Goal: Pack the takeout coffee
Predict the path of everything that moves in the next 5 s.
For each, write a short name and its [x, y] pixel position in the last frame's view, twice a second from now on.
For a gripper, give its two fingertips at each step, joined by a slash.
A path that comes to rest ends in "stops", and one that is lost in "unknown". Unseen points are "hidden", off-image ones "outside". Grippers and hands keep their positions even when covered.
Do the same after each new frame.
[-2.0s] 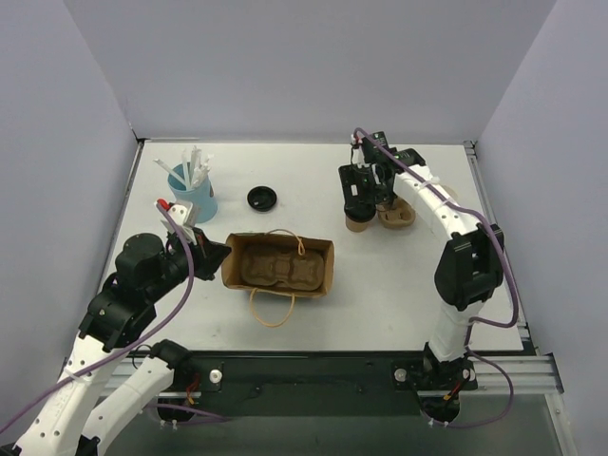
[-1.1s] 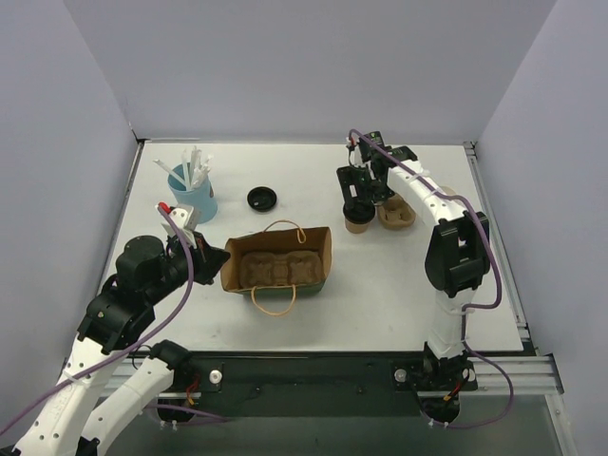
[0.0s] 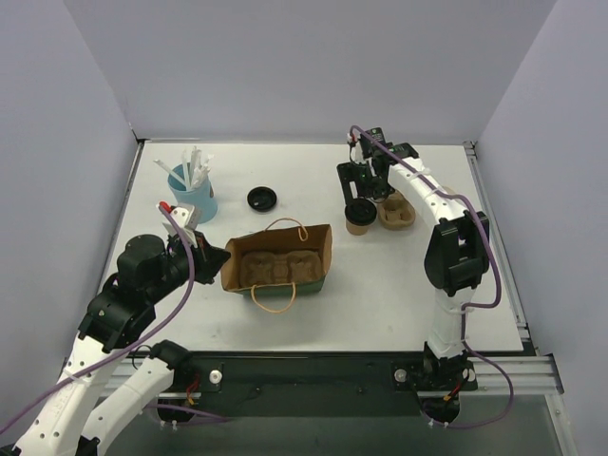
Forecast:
green paper bag: [277, 261] [277, 260] [278, 259] [280, 257] [281, 257] [282, 262] [284, 270] [286, 279] [286, 281] [286, 272] [284, 258]
coffee cup with black lid: [359, 217] [361, 218] [364, 219] [358, 202] [325, 204] [281, 230] hidden hidden hidden hidden hidden
robot's left gripper: [228, 252]/[228, 252] [229, 252]/[229, 252] [229, 251]/[229, 251] [232, 247]/[232, 247] [233, 247]/[233, 247] [234, 246]/[234, 246] [241, 252]/[241, 252] [243, 261]/[243, 261] [233, 273]/[241, 277] [237, 277]/[237, 277] [236, 268]/[236, 268]
robot's right gripper: [348, 205]/[375, 198] [351, 211]/[375, 205] [352, 212]/[375, 206] [357, 181]/[386, 171] [333, 216]/[358, 189] [279, 256]/[294, 219] [287, 285]/[291, 250] [292, 296]/[295, 264] [290, 293]/[296, 263] [298, 296]/[304, 267] [304, 270]/[312, 241]

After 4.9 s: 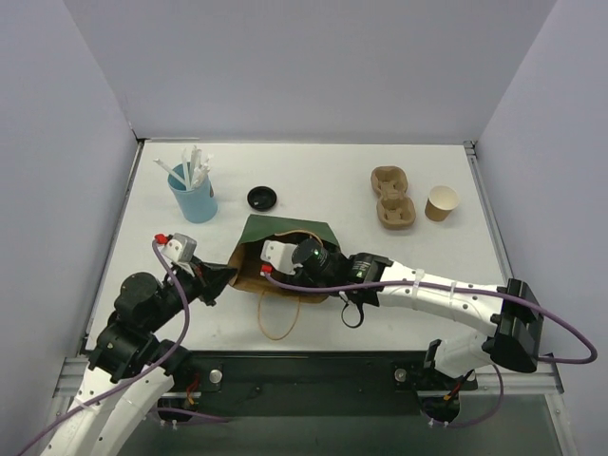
robot's left gripper: [235, 267]/[235, 267] [239, 268]/[239, 268] [238, 272]/[238, 272] [239, 276]/[239, 276] [242, 279]/[242, 279] [242, 279]/[242, 279] [242, 280]/[242, 280] [242, 280]/[242, 280] [242, 279]/[242, 279] [239, 277]/[239, 277] [239, 275]/[239, 275]
robot's right gripper: [305, 271]/[313, 243] [302, 269]/[307, 241] [295, 265]/[301, 237] [297, 265]/[303, 238] [299, 260]/[305, 233] [297, 259]/[302, 232] [295, 257]/[302, 231] [295, 255]/[303, 230] [297, 260]/[307, 229] [301, 265]/[310, 234] [303, 269]/[313, 235]

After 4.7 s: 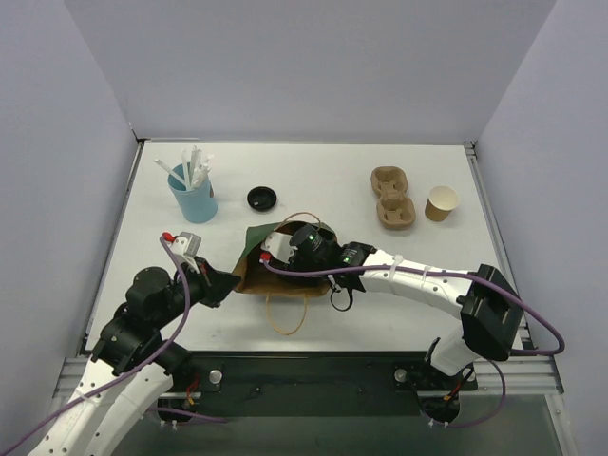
green paper bag: [286, 260] [286, 259] [286, 257] [286, 257] [286, 256] [288, 256] [289, 256] [290, 255] [290, 255] [291, 254] [290, 247]
robot's left gripper: [239, 276]/[239, 276] [239, 276]/[239, 276] [240, 275]/[240, 275] [240, 275]/[240, 275] [242, 274]/[242, 274] [244, 273]/[244, 273] [246, 273]/[246, 273] [247, 273]/[247, 273] [247, 273]/[247, 273] [245, 269]/[249, 270] [232, 249]/[243, 250]
robot's right gripper: [303, 267]/[312, 236] [303, 272]/[314, 235] [301, 270]/[312, 233] [300, 269]/[311, 233] [298, 269]/[310, 235] [301, 272]/[314, 238] [303, 273]/[317, 239] [302, 274]/[319, 240] [304, 267]/[318, 244] [305, 262]/[316, 246] [314, 251]/[326, 238]

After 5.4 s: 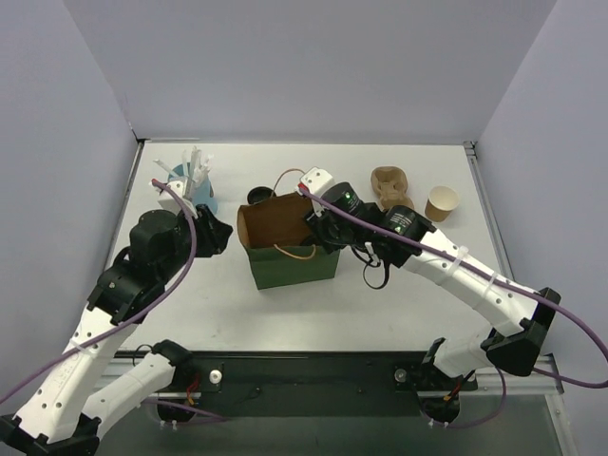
white wrapped straw: [176, 177] [176, 177] hidden [176, 177] [178, 177] [178, 177] [178, 177] [174, 173] [183, 152] [212, 148] [239, 206]
robot's left gripper: [217, 227]/[230, 227] [200, 212]/[216, 210] [182, 175]/[200, 171] [160, 161]/[169, 155] [160, 165]/[173, 157] [154, 162]/[166, 154] [158, 164]/[162, 162] [150, 152]/[151, 152] [149, 115]/[150, 114] [176, 110]/[177, 110] [203, 168]/[204, 168]
robot's right gripper: [321, 234]/[334, 222] [315, 213]/[331, 201] [319, 221]/[360, 202] [348, 242]/[388, 221] [350, 240]/[389, 215] [347, 239]/[386, 214] [346, 236]/[386, 212] [347, 230]/[388, 206] [352, 227]/[395, 206] [358, 224]/[401, 205] [360, 223]/[404, 206]

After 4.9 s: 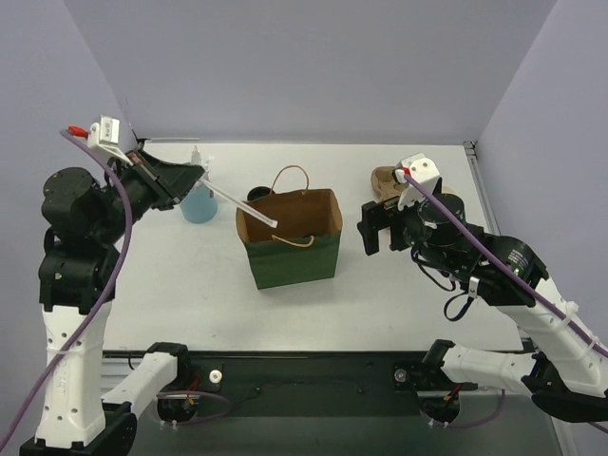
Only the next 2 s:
white wrapped straw: [237, 202] [254, 236] stops
robot's left gripper: [201, 166]/[202, 165] [225, 186]/[239, 181] [209, 187]/[237, 185] [203, 201]/[230, 208] [205, 197]/[232, 206]
robot's right gripper: [360, 223]/[404, 206] [368, 219]/[415, 208] [364, 212]/[410, 210] [369, 218]/[414, 221] [371, 217]/[415, 220]

